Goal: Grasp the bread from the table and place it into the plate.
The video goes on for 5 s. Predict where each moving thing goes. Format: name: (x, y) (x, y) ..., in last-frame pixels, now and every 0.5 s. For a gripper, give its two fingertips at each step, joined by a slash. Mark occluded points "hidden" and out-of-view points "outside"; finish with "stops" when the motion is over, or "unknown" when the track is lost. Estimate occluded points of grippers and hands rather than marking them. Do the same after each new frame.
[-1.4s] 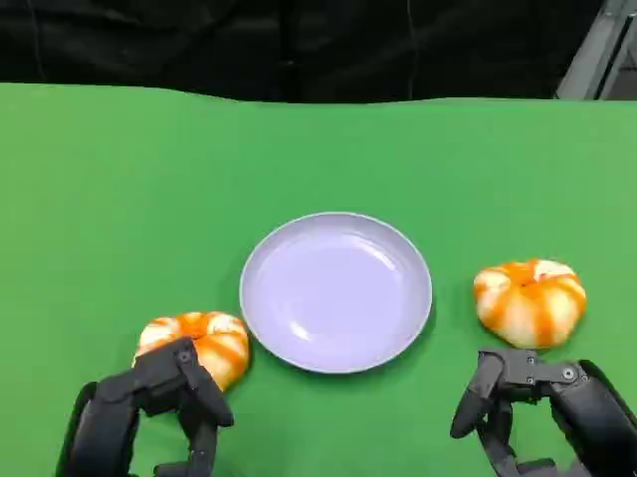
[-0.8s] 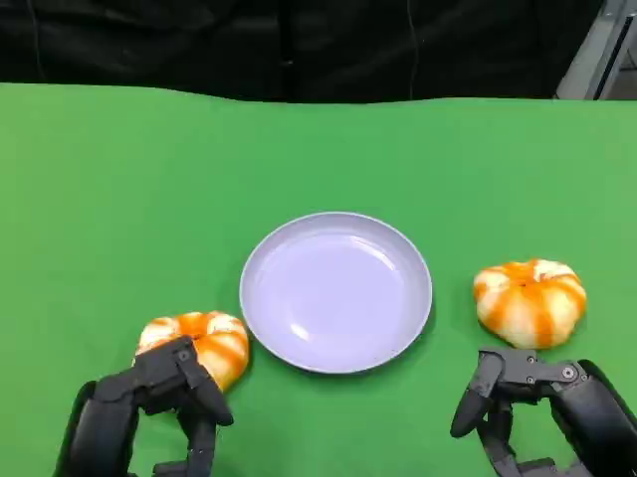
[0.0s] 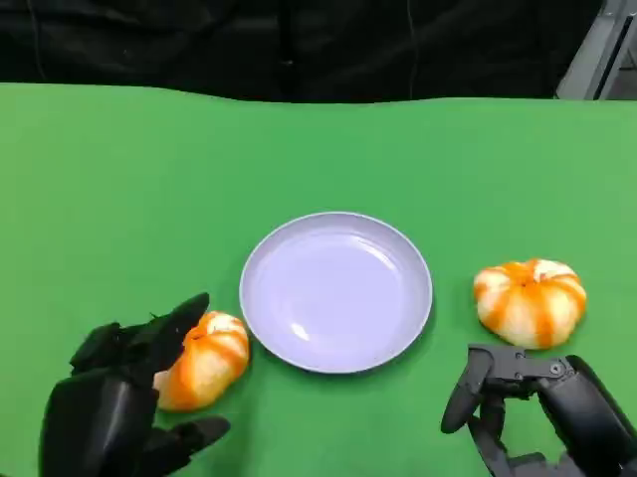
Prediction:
orange-striped bread roll: (192, 361) (192, 361) (187, 359) (185, 350) (189, 329) (210, 305) (257, 280) (275, 278) (307, 282) (322, 289) (330, 299)
left gripper: (228, 424)/(207, 296) (236, 398)/(233, 284) (221, 397)/(225, 320) (219, 387)/(224, 322) (223, 367)/(223, 309) (241, 343)/(242, 288) (282, 317)/(292, 263) (299, 316)/(310, 262) (330, 319)/(343, 268) (334, 332)/(357, 261) (314, 349)/(330, 250)
right gripper: (470, 416)/(446, 429) (465, 413)/(439, 427) (464, 415)/(438, 428) (464, 415)/(439, 429) (463, 415)/(438, 427) (462, 416)/(437, 428) (461, 419)/(435, 433) (461, 419)/(434, 432) stops

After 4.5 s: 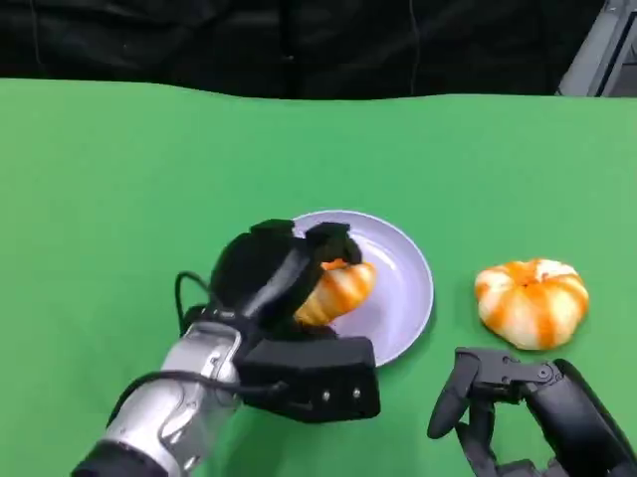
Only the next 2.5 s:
orange-striped bread roll: (322, 289) (330, 299) (337, 309) (341, 315) stops
left gripper: (334, 332)/(357, 261) (314, 349)/(330, 250) (293, 367)/(302, 238) (261, 386)/(269, 269) (204, 431)/(235, 403) (177, 403)/(224, 412)
right gripper: (459, 422)/(432, 435) (457, 422)/(430, 435) (456, 422)/(428, 434) (456, 421)/(428, 433) (465, 417)/(439, 428) (475, 418)/(449, 429)

